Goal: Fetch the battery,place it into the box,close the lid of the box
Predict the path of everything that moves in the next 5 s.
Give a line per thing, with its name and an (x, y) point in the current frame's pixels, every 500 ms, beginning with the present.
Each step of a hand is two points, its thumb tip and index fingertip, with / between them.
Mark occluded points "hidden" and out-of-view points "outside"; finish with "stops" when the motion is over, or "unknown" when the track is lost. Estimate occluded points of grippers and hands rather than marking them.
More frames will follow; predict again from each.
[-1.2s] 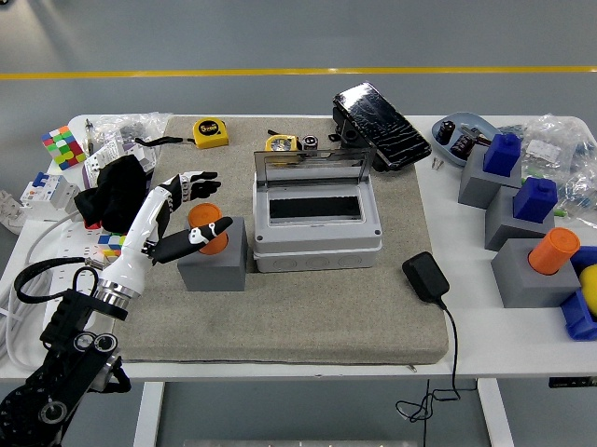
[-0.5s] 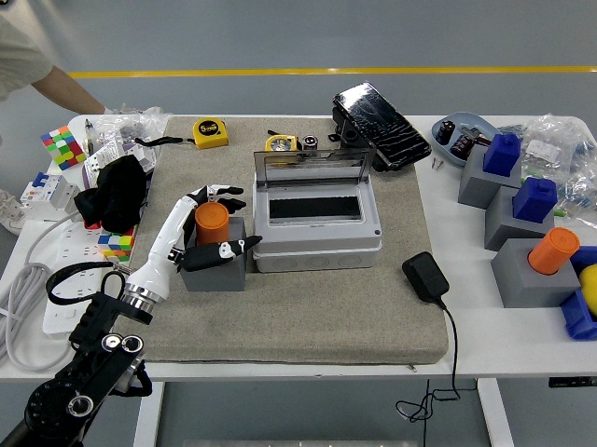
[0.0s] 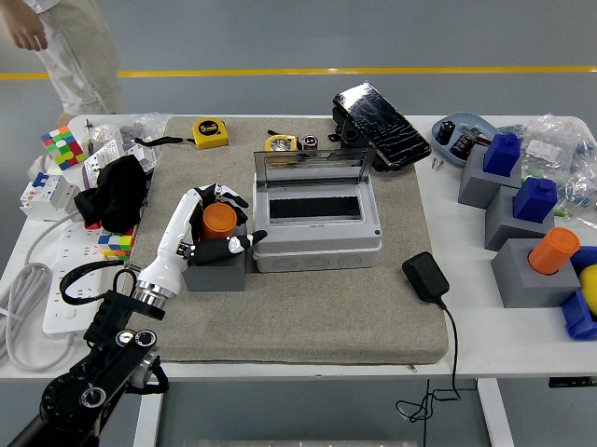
orange cylindrical battery: (217, 227) (210, 226) (222, 209) (293, 201) (325, 203) (312, 204) (299, 210) (296, 210) (296, 210) (310, 213) (324, 216)
black and white robot hand: (266, 233)/(247, 206) (260, 226)/(234, 215) (276, 214)/(247, 205) (347, 226)/(329, 189) (372, 236)/(365, 185) (358, 233)/(355, 184) (376, 231)/(370, 179) (394, 221)/(386, 171) (326, 219)/(313, 176) (340, 238)/(326, 194) (379, 249)/(367, 203)
human hand on the left: (43, 35)/(44, 48) (167, 9)/(164, 19) outside outside outside outside outside outside (226, 12)/(221, 17) (215, 27)/(209, 32) (202, 38)/(197, 44)
human hand on the right: outside outside outside outside outside outside outside (452, 0)/(456, 4) (386, 4)/(385, 13) (341, 61)/(341, 76) (298, 108)/(299, 129)

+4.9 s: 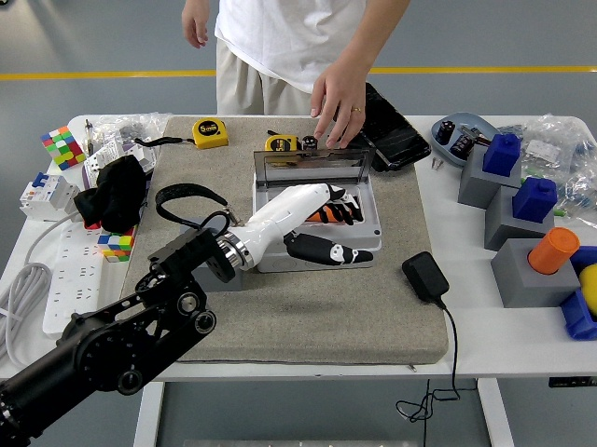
tinted transparent box lid: (313, 167) (313, 167) (313, 167) (315, 170) (321, 186) (321, 200) stops
black and white robot hand: (372, 256)/(359, 210) (408, 223)/(398, 179) (365, 193)/(355, 137) (368, 210)/(357, 155) (383, 241)/(373, 186) (381, 251)/(371, 196) (354, 205)/(341, 155) (232, 143)/(219, 110) (169, 138)/(153, 114) (161, 143)/(144, 121) (162, 145)/(145, 124)
human hand on the left: (203, 41)/(198, 47) (196, 26)/(193, 33) outside outside outside outside outside outside outside outside outside
human hand on the right: (313, 115)/(316, 137) (235, 78)/(229, 99) (78, 48)/(76, 59) (93, 72)/(104, 84) outside outside outside outside outside outside outside

